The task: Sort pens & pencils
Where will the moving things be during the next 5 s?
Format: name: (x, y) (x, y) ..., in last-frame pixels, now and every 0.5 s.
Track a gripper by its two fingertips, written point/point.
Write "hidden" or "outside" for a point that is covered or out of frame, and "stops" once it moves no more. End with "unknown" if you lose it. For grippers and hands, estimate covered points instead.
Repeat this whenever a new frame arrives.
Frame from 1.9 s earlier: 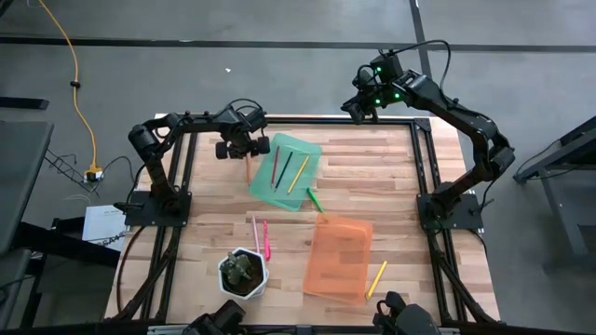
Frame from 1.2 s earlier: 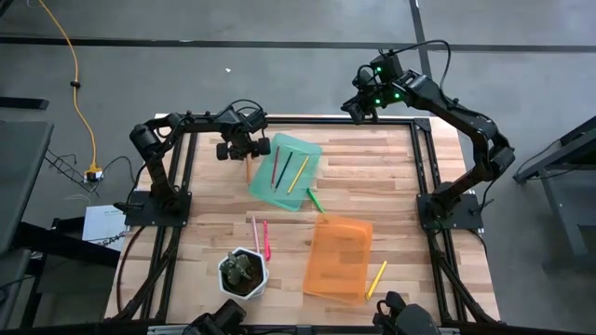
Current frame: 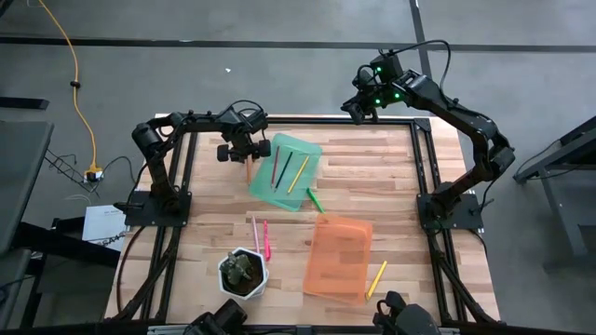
orange pencil: (248, 163) (248, 162) (250, 159) (252, 156) (255, 154) (258, 151) (265, 145) (275, 149) (278, 158) (282, 165) (288, 171)
robot's left gripper: (244, 162)/(252, 161) (247, 161)/(249, 161) (250, 158)/(251, 157) (249, 157)/(250, 157) (249, 147)/(250, 147) (258, 149)/(259, 149) (265, 136)/(266, 136) (272, 147)/(273, 147) (279, 157)/(280, 157) (278, 156)/(281, 157) (288, 157)/(294, 161)

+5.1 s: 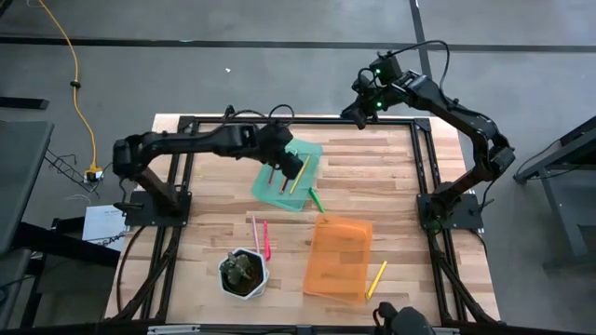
robot's left gripper: (290, 156)/(296, 161) (276, 136)/(280, 144) (251, 144)/(254, 153) (224, 148)/(226, 156) (225, 154)/(227, 161) (225, 155)/(227, 162) stops
robot's right gripper: (339, 117)/(341, 115) (326, 149)/(327, 147) (315, 173)/(317, 170) (324, 189)/(327, 187) (319, 199)/(323, 196) (316, 198)/(319, 195) (310, 198)/(314, 195) (311, 202)/(317, 197) (313, 208)/(319, 203) (315, 206)/(321, 201) (316, 203)/(322, 198)

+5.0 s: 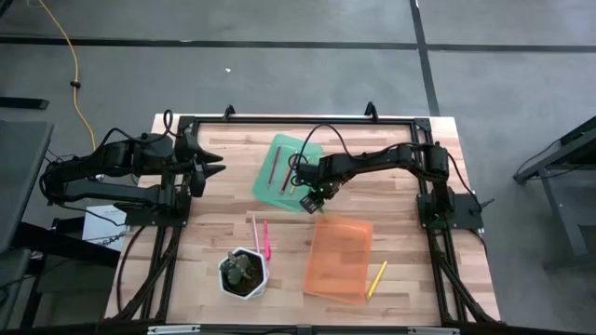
green pen: (317, 201) (317, 201) (317, 200) (323, 198) (328, 196) (328, 196) (328, 196) (330, 193) (331, 191) stops
robot's right gripper: (316, 203)/(322, 198) (316, 207)/(322, 202) (317, 207)/(323, 202) (325, 200)/(329, 196) (325, 197)/(329, 194) (325, 198)/(329, 194) (323, 200)/(327, 196) (325, 198)/(329, 195) (327, 196)/(329, 195) (331, 188)/(332, 187) (333, 190)/(335, 189)

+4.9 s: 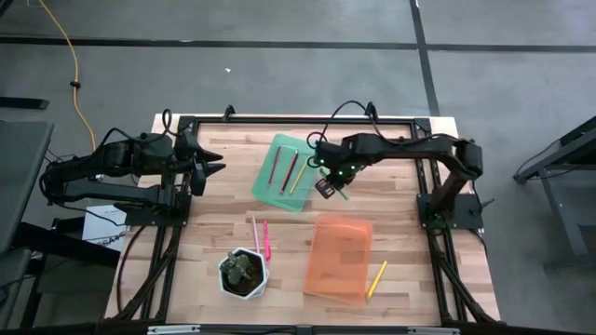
green pen: (334, 184) (340, 218) (342, 246) (335, 257) (331, 262) stops
robot's left gripper: (223, 158)/(226, 165) (224, 159)/(226, 167) (224, 161)/(226, 168) (221, 166)/(223, 173) (218, 168)/(221, 175) (219, 170)/(221, 177) (220, 179)/(220, 187) stops
robot's right gripper: (333, 187)/(334, 186) (339, 225)/(340, 224) (345, 247)/(346, 245) (351, 250)/(355, 244) (375, 269)/(382, 264) (376, 279)/(384, 277) (354, 271)/(362, 271) (344, 261)/(351, 261) (348, 255)/(355, 255) (349, 258)/(356, 252) (372, 246)/(372, 237)

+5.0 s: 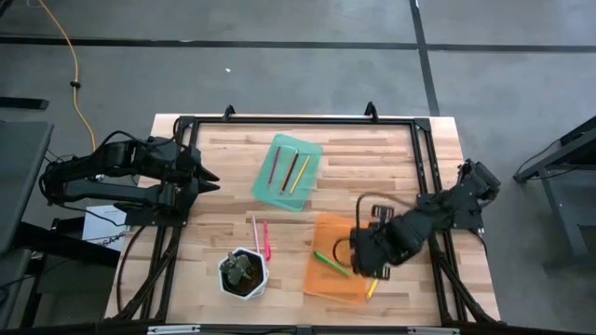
robot's left gripper: (219, 181)/(220, 188) (219, 177)/(221, 184) (219, 174)/(221, 181) (218, 168)/(221, 174) (218, 166)/(221, 171) (218, 166)/(221, 171) (216, 169)/(219, 174) stops
robot's right gripper: (372, 246)/(372, 237) (362, 187)/(365, 180) (381, 187)/(380, 179) (397, 221)/(397, 214) (393, 252)/(394, 245) (387, 271)/(387, 265) (390, 286)/(389, 279) (393, 281)/(389, 273) (388, 275)/(384, 268) stops

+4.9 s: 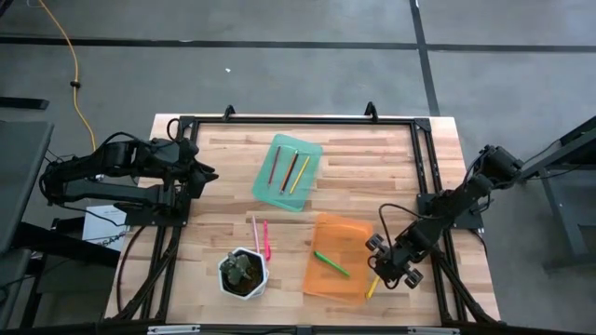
yellow pen: (376, 280) (376, 280) (376, 280) (376, 280) (376, 280) (376, 280) (376, 280) (374, 281) (377, 283) (387, 286) (380, 286)
robot's right gripper: (386, 274)/(380, 269) (386, 272)/(380, 266) (386, 271)/(379, 266) (385, 271)/(381, 267) (385, 275)/(381, 271) (385, 275)/(380, 271) (383, 274)/(380, 272) (381, 276)/(381, 276) (384, 277)/(384, 277) (396, 282)/(396, 282) (388, 282)/(388, 282)

